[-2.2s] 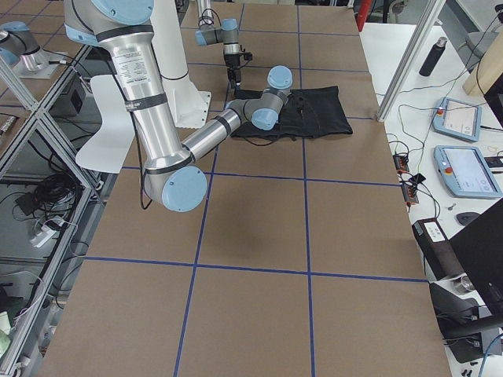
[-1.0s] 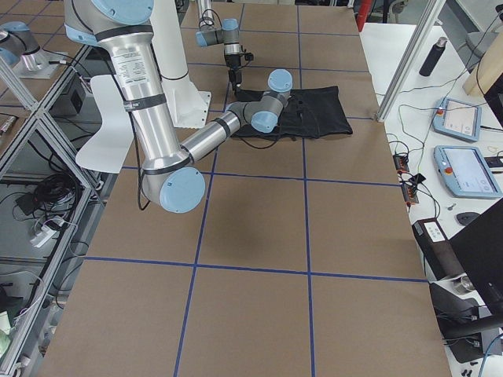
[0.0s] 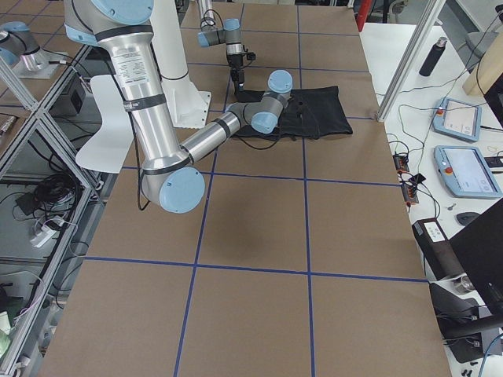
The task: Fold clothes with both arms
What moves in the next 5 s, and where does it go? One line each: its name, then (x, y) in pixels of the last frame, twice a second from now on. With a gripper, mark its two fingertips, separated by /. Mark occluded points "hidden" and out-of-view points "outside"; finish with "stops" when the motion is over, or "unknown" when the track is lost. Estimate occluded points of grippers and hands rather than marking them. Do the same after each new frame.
robot's right gripper: (276, 112)/(275, 131) (275, 113)/(274, 132) (269, 115)/(267, 133) (254, 118)/(250, 135) (247, 119)/(245, 135) (247, 121)/(244, 137) (246, 123)/(243, 139) (243, 122)/(240, 138) stops

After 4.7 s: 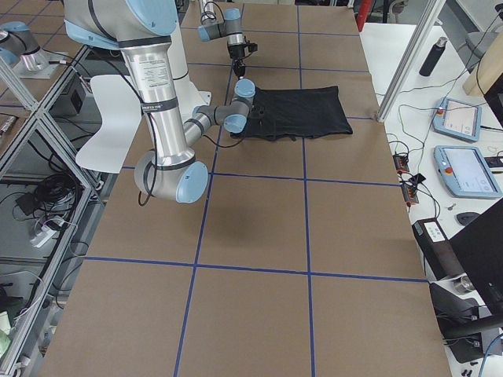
black garment: (292, 113) (292, 113) (292, 113) (292, 113) (292, 113) (292, 113) (291, 113) (291, 112) (285, 115) stops
robot's left gripper: (241, 85)/(241, 85) (241, 85)/(241, 85) (241, 85)/(241, 85) (241, 85)/(241, 85) (241, 84)/(241, 84) (241, 84)/(241, 84) (241, 84)/(241, 84) (240, 82)/(240, 82) (240, 82)/(240, 82) (236, 82)/(236, 82) (236, 76)/(236, 75)
robot's right gripper: (241, 120)/(238, 135) (241, 120)/(238, 135) (241, 120)/(238, 136) (241, 121)/(238, 136) (241, 122)/(238, 136) (241, 124)/(238, 135) (240, 129)/(239, 131) (240, 128)/(240, 128) (226, 126)/(226, 127) (218, 123)/(218, 123) (233, 118)/(233, 118)

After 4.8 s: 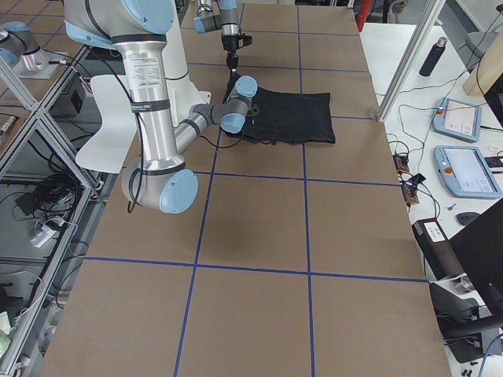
black garment: (280, 115) (286, 115) (294, 115) (302, 114) (304, 114) (306, 115) stops
robot's left gripper: (233, 78)/(234, 77) (253, 73)/(253, 73) (286, 77)/(287, 76) (308, 73)/(309, 73) (317, 81)/(318, 81) (323, 82)/(324, 82) (331, 84)/(332, 84) (334, 86)/(334, 86) (333, 85)/(341, 84) (337, 76)/(349, 74) (331, 72)/(342, 71)
robot's right gripper: (225, 120)/(225, 120) (251, 112)/(251, 112) (278, 103)/(278, 104) (312, 103)/(312, 103) (329, 109)/(329, 109) (332, 115)/(332, 115) (333, 122)/(333, 122) (332, 127)/(332, 127) (336, 126)/(335, 128) (344, 117)/(339, 129) (335, 104)/(330, 121)

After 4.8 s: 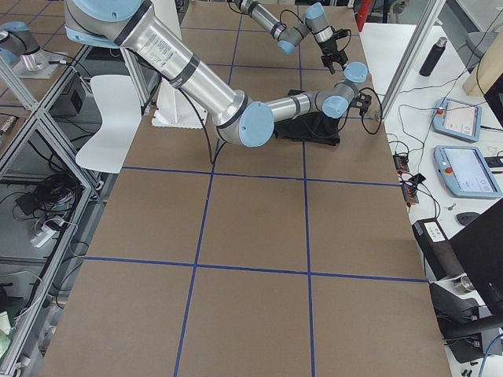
robot's left gripper: (333, 74)/(345, 72) (328, 68)/(338, 66) (328, 66)/(337, 65) (328, 66)/(337, 64) (328, 66)/(337, 64) (327, 66)/(337, 64) (327, 67)/(337, 64) (327, 67)/(337, 65) (327, 67)/(337, 64) (327, 66)/(337, 64) (314, 57)/(322, 55)
robot's right gripper: (338, 109)/(332, 125) (325, 101)/(323, 118) (320, 117)/(323, 132) (316, 121)/(320, 133) (311, 121)/(315, 129) (311, 123)/(315, 130) (314, 127)/(315, 128) (319, 126)/(319, 126) (322, 135)/(322, 135) (323, 133)/(325, 138) (336, 119)/(341, 135)

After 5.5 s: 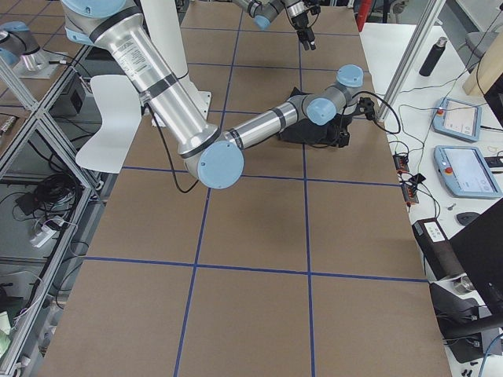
robot's left gripper: (308, 39)/(311, 43) (313, 17)/(311, 25) (310, 6)/(306, 14) (308, 4)/(304, 13) (304, 2)/(300, 10) outside outside stops
robot's right gripper: (329, 152)/(335, 170) (319, 190)/(325, 211) (315, 205)/(316, 229) (309, 217)/(310, 241) (298, 222)/(299, 247) (290, 226)/(290, 251) (282, 224)/(280, 250) (280, 227)/(278, 252) (277, 232)/(275, 258) (275, 230)/(272, 257) (269, 226)/(268, 254)

